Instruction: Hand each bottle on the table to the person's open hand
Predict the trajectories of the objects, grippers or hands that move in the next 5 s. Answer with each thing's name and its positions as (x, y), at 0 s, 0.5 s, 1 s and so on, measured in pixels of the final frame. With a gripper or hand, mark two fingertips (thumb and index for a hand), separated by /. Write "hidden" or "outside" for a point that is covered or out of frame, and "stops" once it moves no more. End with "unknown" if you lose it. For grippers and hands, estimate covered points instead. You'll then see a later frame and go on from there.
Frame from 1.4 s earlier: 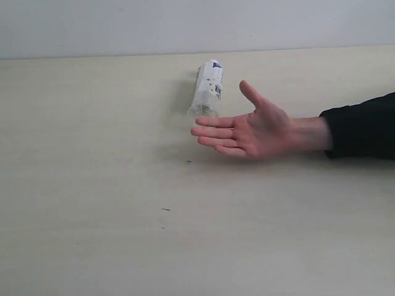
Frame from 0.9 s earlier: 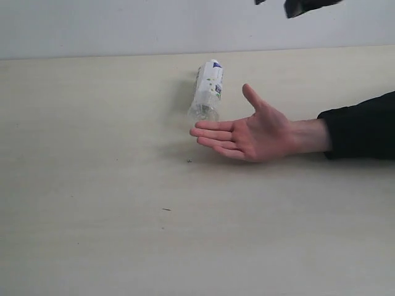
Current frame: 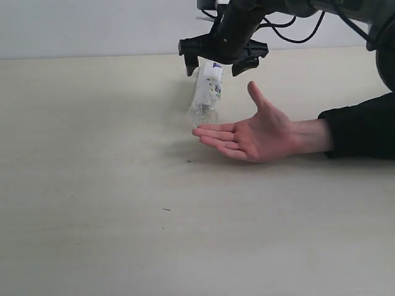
clear plastic bottle with white label: (207, 90) (207, 90) (208, 91) (212, 53) (240, 70) (257, 100) (256, 115) (252, 123) (244, 121) hidden hidden
person's hand: (252, 83)/(198, 126) (251, 83)/(198, 126) (251, 83)/(198, 126) (251, 83)/(199, 123) (252, 83)/(202, 115) (254, 83)/(205, 110) (254, 82)/(206, 108) (254, 82)/(208, 106) (254, 81)/(210, 104) outside outside
robot's right gripper: (191, 73)/(234, 73) (189, 84)/(231, 86) (193, 93)/(226, 93) (191, 63)/(221, 63) (224, 58)/(259, 51) (238, 112)/(272, 107) (234, 121)/(268, 117) (231, 118)/(270, 113) (239, 77)/(283, 67) (369, 35)/(369, 35) outside

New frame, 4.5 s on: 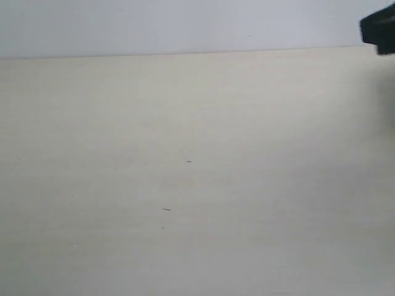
robot's right gripper: (369, 35)/(369, 35) outside outside outside outside stops

